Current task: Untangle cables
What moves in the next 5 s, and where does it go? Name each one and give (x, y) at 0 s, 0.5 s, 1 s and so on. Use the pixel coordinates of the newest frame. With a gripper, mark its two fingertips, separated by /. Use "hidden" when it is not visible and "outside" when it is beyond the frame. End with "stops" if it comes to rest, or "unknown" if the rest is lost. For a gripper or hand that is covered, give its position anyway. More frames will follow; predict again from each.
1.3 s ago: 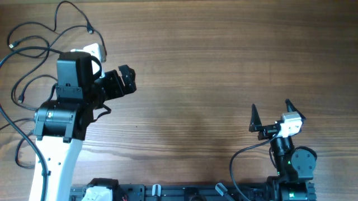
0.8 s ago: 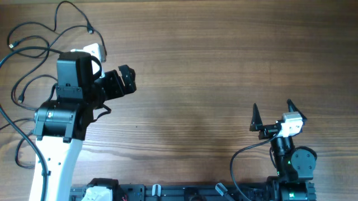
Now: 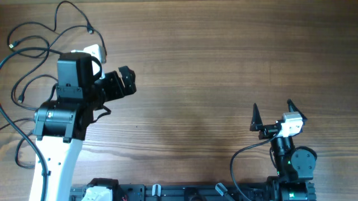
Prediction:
robot's left gripper: (104, 82)/(133, 75) (106, 110)/(134, 103) (98, 111)/(124, 102) (101, 110)/(127, 107) (98, 108)/(124, 107) (104, 108)/(131, 109) (100, 106)/(127, 106) (94, 107)/(124, 106) (84, 109)/(114, 104) stops

